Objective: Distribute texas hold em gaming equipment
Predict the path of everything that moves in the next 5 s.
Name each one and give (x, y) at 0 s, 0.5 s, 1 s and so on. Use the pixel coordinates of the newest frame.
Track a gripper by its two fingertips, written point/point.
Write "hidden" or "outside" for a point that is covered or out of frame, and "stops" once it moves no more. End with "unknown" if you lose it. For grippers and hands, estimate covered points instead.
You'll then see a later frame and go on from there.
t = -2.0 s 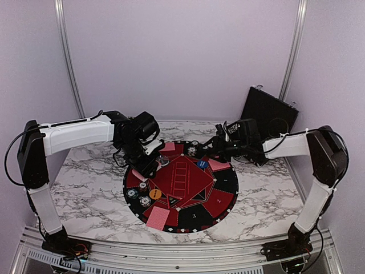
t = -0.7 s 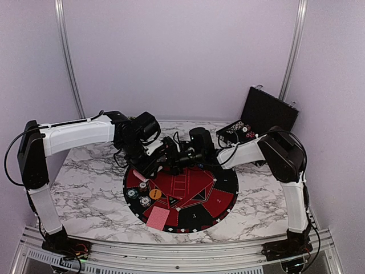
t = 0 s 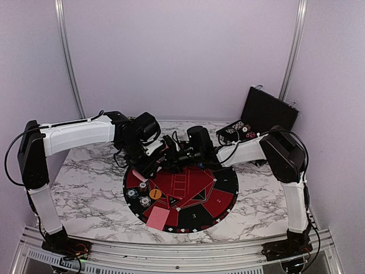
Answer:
deck of red-backed cards: (147, 168) (147, 168) (147, 168) (147, 168) (147, 168) (147, 168) (145, 168) (143, 168) (141, 167) stops
red-backed playing card: (148, 167) (150, 166) (152, 164) (153, 163) (153, 163) (157, 160) (164, 158) (165, 181) (165, 204) (165, 216) (164, 220)
left gripper: (155, 167)/(151, 176) (155, 167)/(151, 176) (155, 167)/(151, 176) (155, 167)/(151, 176) (155, 167)/(151, 176) (155, 167)/(151, 176) (153, 167)/(148, 176) (150, 166)/(146, 175) (148, 166)/(144, 175) stops
right gripper: (153, 160)/(156, 168) (156, 158)/(159, 166) (159, 157)/(161, 166) (161, 159)/(162, 163) (161, 158)/(162, 161) (165, 156)/(166, 158) (173, 153)/(174, 155) (173, 174)/(173, 176) (172, 195)/(173, 197) (170, 205)/(172, 208) (168, 207)/(170, 209)

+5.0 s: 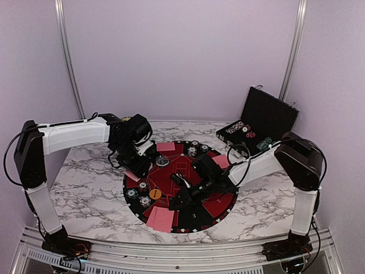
deck of red-backed cards: (139, 168) (139, 168) (143, 170) (149, 167) stops
red-backed playing card: (139, 167) (139, 167) (143, 168) (150, 166) (151, 166) (152, 166) (152, 166) (153, 165) (157, 163) stops
left gripper: (146, 167)/(142, 176) (146, 167)/(142, 176) (150, 168)/(146, 177) (156, 166)/(152, 175) stops
right gripper: (168, 207)/(170, 210) (170, 203)/(174, 208) (176, 165)/(184, 173) (167, 155)/(172, 165) (161, 156)/(164, 166) (156, 158)/(160, 167) (157, 158)/(161, 167) (160, 157)/(163, 166) (166, 155)/(168, 163) (165, 156)/(167, 161) (163, 157)/(165, 160)

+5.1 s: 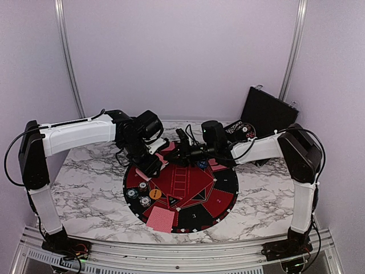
deck of red-backed cards: (151, 167) (150, 168) (150, 168) (149, 168) (146, 169) (142, 169) (139, 165) stops
red-backed playing card: (156, 163) (157, 163) (157, 162) (160, 159) (165, 152) (172, 146) (170, 135) (169, 142) (168, 144) (167, 147) (167, 148)
red-backed playing card: hidden hidden hidden hidden (147, 167) (143, 168) (139, 164) stops
left gripper: (158, 166)/(154, 175) (158, 166)/(154, 175) (157, 167)/(153, 176) (157, 167)/(153, 176) (154, 167)/(150, 176) (150, 167)/(146, 176) (146, 163)/(142, 172) stops
right gripper: (163, 158)/(164, 160) (163, 158)/(164, 160) (164, 157)/(165, 159) (167, 153)/(168, 155) (173, 146)/(174, 148) (181, 139)/(181, 141) (178, 130)/(178, 131) (176, 136)/(176, 138) (175, 138)/(176, 140) (174, 140)/(176, 143) (174, 134)/(177, 138)

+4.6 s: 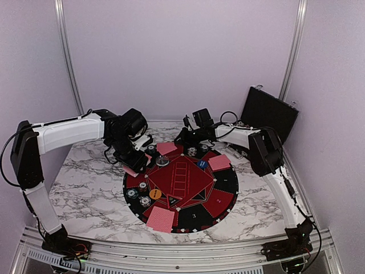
deck of red-backed cards: (137, 164) (137, 164) (137, 164) (139, 166) (142, 167) (147, 166) (151, 166) stops
red-backed playing card: (138, 163) (138, 163) (138, 163) (140, 165) (143, 165) (147, 165) (152, 165) stops
left gripper: (145, 162)/(141, 171) (145, 162)/(141, 171) (145, 162)/(141, 171) (146, 164)/(142, 173) (150, 164)/(146, 174) (154, 164)/(150, 174) (158, 164)/(154, 174) stops
right gripper: (174, 140)/(176, 143) (175, 133)/(177, 136) (175, 126)/(179, 130) (179, 131)/(183, 135) (177, 138)/(181, 144) (171, 147)/(176, 154) (166, 155)/(170, 165) (162, 156)/(166, 165) (158, 156)/(161, 166) stops

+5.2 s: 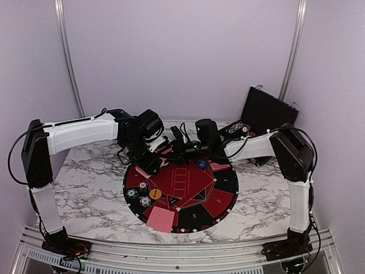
red-backed playing card: (154, 163) (154, 162) (154, 162) (154, 162) (153, 162) (155, 161) (161, 158) (167, 155) (174, 153) (186, 156) (195, 158)
right gripper: (161, 154)/(164, 162) (161, 155)/(164, 162) (160, 156)/(163, 161) (160, 157)/(162, 161) (161, 158)/(161, 160) (163, 156)/(164, 158) (170, 153)/(170, 155) (177, 150)/(178, 152) (184, 148)/(184, 150) (194, 150)/(194, 152) (201, 152)/(202, 153)

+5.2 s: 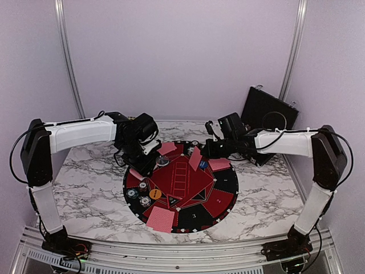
red-backed playing card: (195, 158) (190, 155) (186, 156) (187, 160) (189, 164) (188, 165) (188, 165) (184, 165) hidden hidden hidden
right gripper: (201, 152)/(202, 154) (191, 154)/(193, 155) (186, 158)/(188, 159) (185, 160)/(187, 161) (184, 162)/(186, 164) (185, 165)/(187, 167) (186, 167)/(187, 169) (180, 166)/(182, 168) (169, 165)/(172, 168) (166, 163)/(169, 167) (164, 160)/(167, 165)

